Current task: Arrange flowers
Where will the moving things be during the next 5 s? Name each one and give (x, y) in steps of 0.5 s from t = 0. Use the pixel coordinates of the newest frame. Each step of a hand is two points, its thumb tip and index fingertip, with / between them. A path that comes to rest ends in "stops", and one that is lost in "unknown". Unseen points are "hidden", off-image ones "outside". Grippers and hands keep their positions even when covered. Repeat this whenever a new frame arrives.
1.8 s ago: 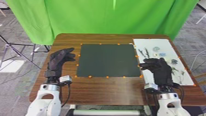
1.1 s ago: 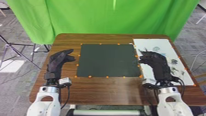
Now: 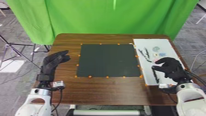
single dark green sprig: (156, 76) (156, 76) (156, 76) (156, 76) (155, 76) (156, 76) (157, 71) (136, 64) (102, 60) (90, 65) (90, 66)
left robot hand: (70, 59)/(68, 51) (67, 59)/(65, 51) (67, 60)/(66, 53) (68, 60)/(67, 53) (68, 61)/(68, 54) (69, 62)/(68, 55) (66, 62)/(66, 54) (42, 53)/(41, 47) (29, 51)/(26, 44) (32, 60)/(30, 54) (34, 62)/(32, 56)
right robot hand: (152, 67)/(155, 63) (154, 75)/(161, 72) (154, 80)/(161, 76) (152, 81)/(159, 77) (154, 82)/(157, 78) (154, 81)/(157, 78) (154, 75)/(158, 72) (138, 66)/(141, 63) (104, 63)/(105, 59) (90, 68)/(93, 64) (90, 70)/(92, 65)

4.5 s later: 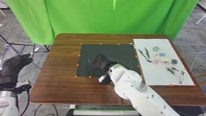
single dark green sprig: (90, 65) (90, 66) (90, 67) (90, 69) stops
left robot hand: (32, 60)/(30, 54) (34, 62)/(32, 56) (36, 64)/(35, 58) (38, 66)/(37, 60) (39, 66)/(37, 59) (39, 66)/(38, 59) (40, 66)/(39, 59) (42, 68)/(40, 61) (44, 71)/(43, 64) (47, 72)/(45, 65) (48, 71)/(47, 65)
right robot hand: (90, 68)/(93, 64) (90, 70)/(92, 65) (90, 71)/(92, 67) (89, 73)/(91, 69) (89, 73)/(91, 68) (90, 72)/(91, 66) (109, 60)/(112, 55) (154, 48)/(162, 44) (174, 61)/(183, 58) (175, 68)/(185, 65) (174, 74)/(182, 70)

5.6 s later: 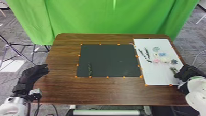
branched light green sprig: (178, 74) (165, 62) (141, 56) (125, 57) (118, 58) (112, 59) (109, 61) (106, 63) (104, 65) (104, 67) (103, 69)
left robot hand: (49, 71)/(47, 64) (49, 71)/(48, 64) (49, 70)/(47, 64) (48, 69)/(47, 63) (49, 69)/(48, 62) (49, 68)/(48, 61) stops
right robot hand: (174, 76)/(179, 73) (164, 63)/(168, 60) (142, 59)/(145, 55) (126, 59)/(129, 55) (120, 60)/(122, 56) (113, 61)/(116, 56) (110, 62)/(113, 58) (107, 64)/(109, 60) (105, 65)/(107, 61) (104, 66)/(107, 62) (103, 67)/(107, 63)

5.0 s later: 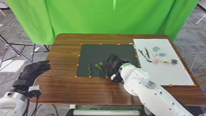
forked dark green sprig: (145, 55) hidden hidden (145, 55) (144, 55) (144, 55) (140, 57) (140, 53) (138, 50) (133, 56) (128, 63)
left robot hand: (51, 68)/(50, 61) (51, 68)/(50, 61) (51, 69)/(50, 62) (51, 69)/(50, 62) (51, 69)/(51, 62) (52, 70)/(51, 63) (53, 70)/(52, 63) (53, 70)/(52, 63) (52, 71)/(51, 64) (51, 71)/(51, 64) (51, 72)/(50, 65)
right robot hand: (103, 67)/(107, 63) (118, 55)/(123, 50) (131, 48)/(136, 44) (139, 50)/(144, 48) (140, 53)/(144, 50) (141, 56)/(143, 52) (141, 58)/(143, 54) (141, 54)/(144, 50) (138, 52)/(141, 49) (132, 57)/(135, 54) (127, 63)/(130, 61)

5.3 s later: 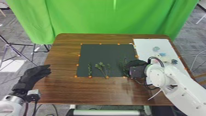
pink flower: (156, 61) (156, 61) (156, 61) (156, 61) (156, 61) hidden (156, 61) hidden (157, 62) hidden (120, 58)
left robot hand: (51, 72)/(50, 65) (51, 73)/(51, 66) (51, 73)/(51, 66) (52, 73)/(51, 66) (52, 73)/(51, 66) (52, 73)/(51, 66) (52, 73)/(51, 66) (53, 73)/(53, 66) (54, 72)/(54, 65) (53, 70)/(52, 63) (37, 59)/(35, 52)
right robot hand: (125, 66)/(128, 64) (124, 66)/(127, 64) (123, 65)/(127, 63) (124, 65)/(127, 62) (125, 66)/(126, 61) (136, 59)/(135, 52) (145, 55)/(146, 50) (152, 61)/(153, 56) (155, 64)/(155, 60) (154, 61)/(154, 58) (127, 59)/(126, 55)

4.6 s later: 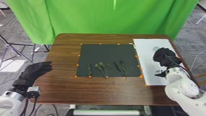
pink flower: hidden (120, 58) (85, 52) (80, 65) (81, 65) (81, 66) (82, 67) (83, 67) (84, 67) (85, 68) (85, 69)
left robot hand: (52, 69)/(51, 62) (33, 57)/(31, 50) (35, 57)/(33, 50) (39, 58)/(38, 51) (43, 57)/(41, 50) (44, 57)/(43, 50) (45, 57)/(44, 50) (46, 58)/(44, 50) (46, 58)/(45, 51) (46, 59)/(46, 52) (45, 61)/(44, 53)
right robot hand: (154, 60)/(154, 57) (120, 58)/(119, 55) (84, 53)/(82, 50) (81, 65)/(79, 62) (82, 65)/(79, 62) (83, 65)/(80, 63) (83, 66)/(80, 64) (84, 67)/(80, 64) (86, 67)/(81, 64) (87, 61)/(82, 56) (110, 44)/(110, 37)

